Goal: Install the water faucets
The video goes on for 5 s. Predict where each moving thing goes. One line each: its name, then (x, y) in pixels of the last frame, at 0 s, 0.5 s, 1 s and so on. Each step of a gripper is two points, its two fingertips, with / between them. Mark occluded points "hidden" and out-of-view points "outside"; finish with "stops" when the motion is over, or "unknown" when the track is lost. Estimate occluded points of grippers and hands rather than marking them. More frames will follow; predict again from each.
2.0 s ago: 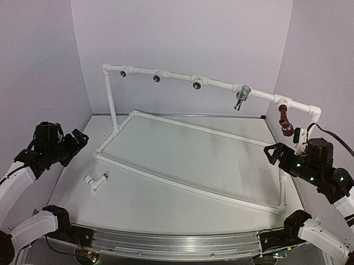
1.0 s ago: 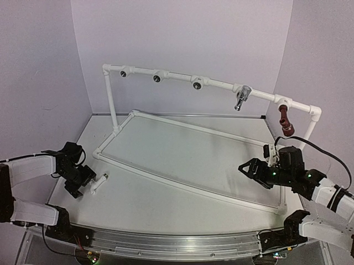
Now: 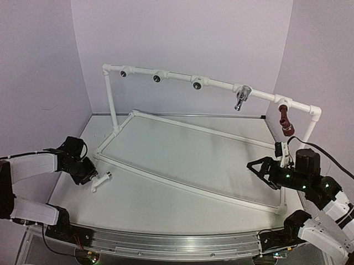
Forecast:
white plastic faucet: (98, 181) (135, 153) (168, 131) (156, 122) (146, 118) (145, 118) (146, 120) (155, 106) (154, 104) (152, 106) (152, 107)
left gripper: (91, 180)/(97, 173) (139, 143)/(135, 139) (172, 119)/(167, 116) (159, 110)/(154, 108) (148, 105)/(143, 103) (148, 105)/(141, 101) (150, 105)/(137, 98) (139, 109)/(136, 106) (155, 111)/(146, 108) (157, 109)/(149, 107) (157, 108)/(150, 107)
right gripper: (258, 176)/(247, 165) (258, 155)/(258, 150) (254, 115)/(254, 106) (203, 130)/(192, 119) (168, 136)/(150, 123) (158, 129)/(144, 118) (149, 119)/(146, 115) (158, 102)/(158, 99) (157, 101)/(158, 97) stops

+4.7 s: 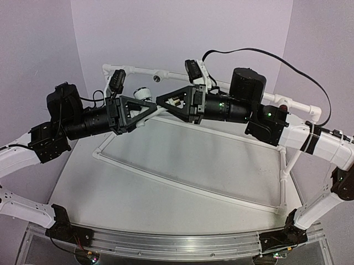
white plastic faucet: (152, 106) (152, 107) (152, 108) (150, 106) (144, 105) (132, 104) (145, 109) (155, 107) (165, 105) (177, 106) (179, 101)
chrome faucet: hidden hidden hidden hidden hidden (242, 97) (242, 97) (244, 102) (240, 106) stops
left gripper: (157, 108)/(149, 107) (157, 108)/(150, 107) (158, 109)/(150, 107) (157, 110)/(150, 107) (150, 108)/(145, 106) (139, 107)/(134, 104) (148, 117)/(150, 108) (159, 113)/(159, 103) (169, 112)/(169, 102) (182, 112)/(182, 103) (184, 107)/(183, 98)
right gripper: (156, 102)/(157, 98) (155, 102)/(156, 99) (154, 103)/(155, 99) (153, 103)/(154, 99) (170, 100)/(164, 91) (208, 94)/(186, 75) (241, 96)/(226, 79) (252, 86)/(235, 73) (261, 99)/(241, 87) (234, 95)/(218, 87) (223, 93)/(215, 88)

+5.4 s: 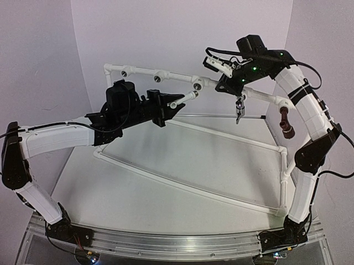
white plastic faucet: (180, 99) (181, 90) (183, 93) (185, 97) (184, 96) (183, 96) (182, 94) (176, 85) (174, 95) (178, 94) (180, 93)
chrome faucet: (240, 108) (240, 108) (239, 108) (239, 108) (236, 109) (234, 110) (233, 111) stops
reddish-brown faucet: (287, 124) (286, 124) (286, 124) (285, 125) (283, 127) (281, 128) (281, 128) stops
left gripper: (185, 104)/(184, 95) (187, 96)/(184, 87) (188, 98)/(185, 89) (190, 103)/(186, 94) (190, 102)/(186, 94) (190, 101)/(186, 93) (188, 99)/(185, 91) (182, 91)/(178, 82) (179, 100)/(176, 91) (184, 99)/(182, 90) (185, 98)/(183, 90)
right gripper: (217, 92)/(216, 87) (217, 92)/(216, 87) (217, 92)/(215, 87) (216, 92)/(214, 87) (214, 92)/(213, 87) (213, 92)/(212, 87) (212, 92)/(211, 87) stops

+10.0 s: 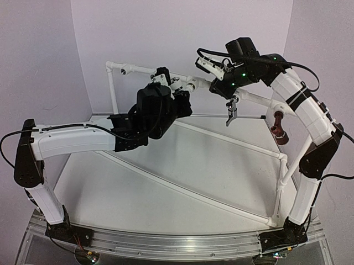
white plastic faucet: (181, 93) (182, 93) (183, 93) (186, 92) (186, 93) (187, 93) (180, 94) (165, 94) (140, 88) (149, 98) (154, 99)
white pipe frame with sockets: (205, 142) (205, 142) (205, 142) (206, 142) (206, 142) (206, 142) (204, 143) (201, 145) (198, 146) (195, 146) (189, 146)
chrome faucet: (232, 110) (232, 110) (232, 110) (233, 110) (233, 110) (232, 111) (230, 112) (227, 114) (224, 116) (218, 116) (209, 113)
reddish-brown faucet: (279, 129) (279, 129) (279, 129) (280, 129) (280, 130) (280, 130) (279, 131) (276, 133) (274, 134) (269, 134) (260, 131)
left gripper: (190, 94)/(180, 93) (190, 95)/(180, 93) (190, 96)/(180, 93) (191, 97)/(182, 92) (191, 98)/(182, 91) (190, 100)/(183, 91) (184, 100)/(176, 92) (171, 99)/(162, 95) (149, 90)/(140, 91) (157, 100)/(152, 95) (161, 102)/(159, 94)
right gripper: (211, 92)/(210, 87) (211, 92)/(210, 87) (211, 92)/(210, 87) (212, 92)/(211, 87) (212, 92)/(211, 87) (211, 93)/(211, 88) (209, 93)/(208, 88) (204, 95)/(204, 90) (200, 96)/(200, 91) (195, 95)/(194, 91) (191, 93)/(183, 84)

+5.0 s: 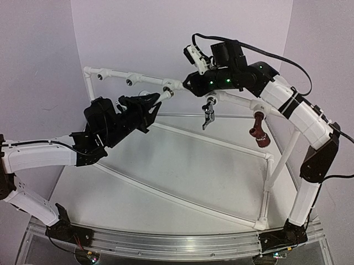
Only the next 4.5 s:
white plastic faucet: (154, 99) (143, 104) (140, 105) (138, 104) (138, 104) (138, 103) (140, 102) (141, 102) (143, 101) (147, 101)
left gripper: (161, 102)/(159, 94) (151, 107)/(148, 99) (148, 108)/(145, 100) (146, 108)/(144, 100) (146, 108)/(143, 100) (146, 107)/(144, 99) (148, 106)/(145, 99) (148, 106)/(146, 98) (150, 105)/(148, 97) (155, 104)/(153, 96)
right gripper: (191, 93)/(183, 84) (191, 104)/(176, 94) (206, 109)/(191, 99) (228, 111)/(214, 102) (240, 112)/(228, 104) (238, 111)/(228, 103) (230, 110)/(224, 104) (232, 108)/(226, 102) stops

